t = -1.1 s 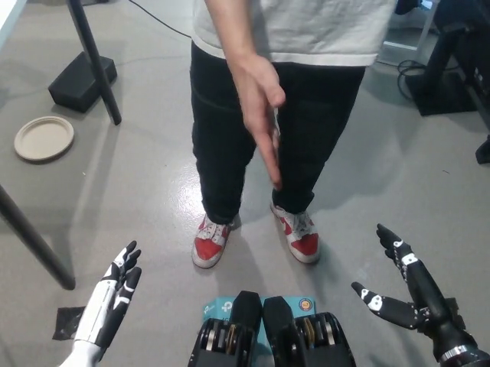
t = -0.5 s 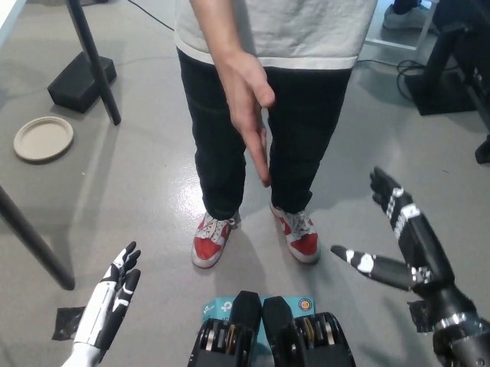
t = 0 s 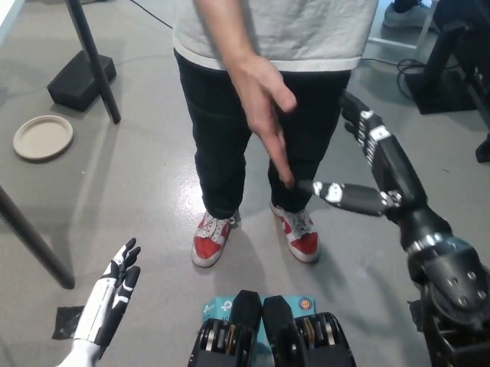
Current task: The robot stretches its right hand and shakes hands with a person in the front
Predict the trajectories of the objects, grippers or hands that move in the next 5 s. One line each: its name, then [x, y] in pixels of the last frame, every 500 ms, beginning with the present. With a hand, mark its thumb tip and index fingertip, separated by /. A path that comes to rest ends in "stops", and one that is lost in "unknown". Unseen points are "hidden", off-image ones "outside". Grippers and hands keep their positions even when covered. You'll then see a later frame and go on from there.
left robot hand: [137, 268]/[134, 239] [138, 265]/[134, 236] [138, 263]/[135, 234] [139, 263]/[135, 234] [139, 263]/[135, 235] [140, 262]/[136, 233] [140, 258]/[137, 229] [141, 257]/[137, 227] [141, 255]/[138, 226] [142, 253]/[139, 224] [142, 249]/[139, 220]
right robot hand: [298, 184]/[343, 93] [254, 150]/[287, 67] [243, 124]/[266, 74] [250, 110]/[264, 61] [260, 104]/[277, 34] [252, 124]/[269, 67] [240, 127]/[255, 83] [234, 115]/[253, 51] [241, 104]/[258, 24] [250, 107]/[264, 45] [245, 124]/[268, 75]
human hand: [292, 108]/[290, 187] [348, 116]/[339, 186] [332, 114]/[308, 170] [336, 115]/[314, 168] [372, 121]/[341, 172] [351, 133]/[323, 182] [319, 123]/[298, 171] [336, 119]/[311, 166] [362, 114]/[333, 163] [346, 104]/[324, 154] [322, 102]/[308, 157]

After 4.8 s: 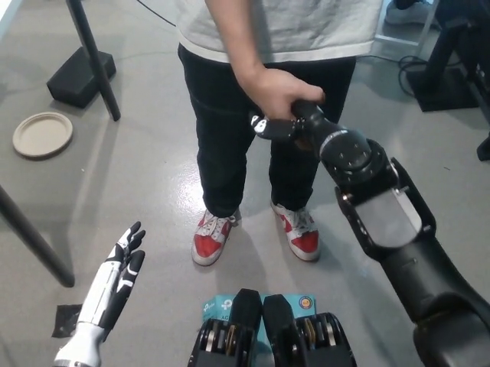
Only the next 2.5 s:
right robot hand: [252, 115]/[266, 73] [234, 137]/[273, 80] [298, 188]/[328, 97] [348, 266]/[384, 195] [345, 277]/[381, 207] [343, 278]/[377, 207]
human hand: [322, 99]/[308, 150] [322, 106]/[309, 167] [280, 93]/[275, 167] [207, 83]/[188, 109] [8, 60]/[0, 94] outside

